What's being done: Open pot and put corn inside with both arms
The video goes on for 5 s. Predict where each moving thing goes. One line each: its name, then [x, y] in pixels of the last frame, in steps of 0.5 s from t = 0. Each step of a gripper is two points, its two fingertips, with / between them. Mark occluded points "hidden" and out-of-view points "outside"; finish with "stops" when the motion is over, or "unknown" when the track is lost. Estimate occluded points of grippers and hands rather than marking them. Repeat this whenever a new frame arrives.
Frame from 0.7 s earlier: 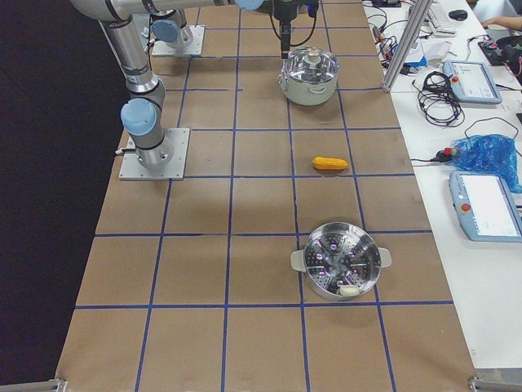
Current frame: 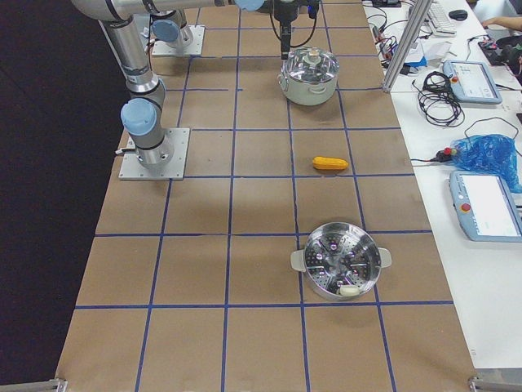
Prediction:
yellow corn cob: [330, 163] [330, 163] [330, 163] [330, 162] [330, 159] [330, 155] [328, 139] [323, 105] [318, 71] [314, 69] [312, 77]
glass pot lid: [311, 63] [311, 63] [311, 63] [311, 63] [311, 63] [311, 63] [312, 56] [314, 38] [316, 20] [314, 27] [312, 39]
right gripper: [285, 60]/[285, 51] [302, 93]/[302, 84] [319, 127]/[318, 117] [331, 150]/[330, 140] [332, 153]/[331, 144] [333, 157]/[332, 149] [331, 145]/[331, 138] [326, 110]/[325, 103] [320, 75]/[320, 69] [316, 73]/[316, 67] [314, 76]/[314, 70]
left gripper: outside outside outside [318, 34]/[318, 28] [317, 43]/[316, 37] [315, 52]/[314, 47] [315, 51]/[314, 45] [316, 33]/[316, 28] [318, 15]/[318, 10] [316, 22]/[316, 17] [313, 35]/[313, 29]

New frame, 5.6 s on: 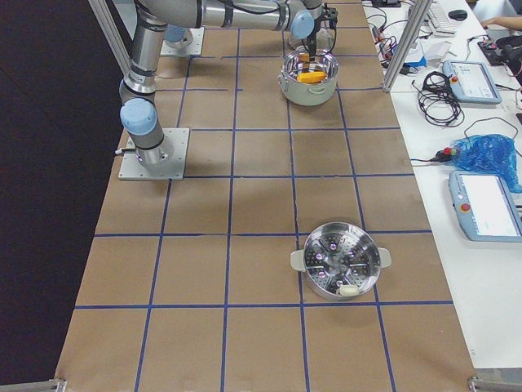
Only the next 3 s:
right gripper: [312, 60]/[312, 51] [292, 56]/[292, 48] [272, 53]/[273, 45] [273, 53]/[273, 45] [275, 53]/[275, 45] stops

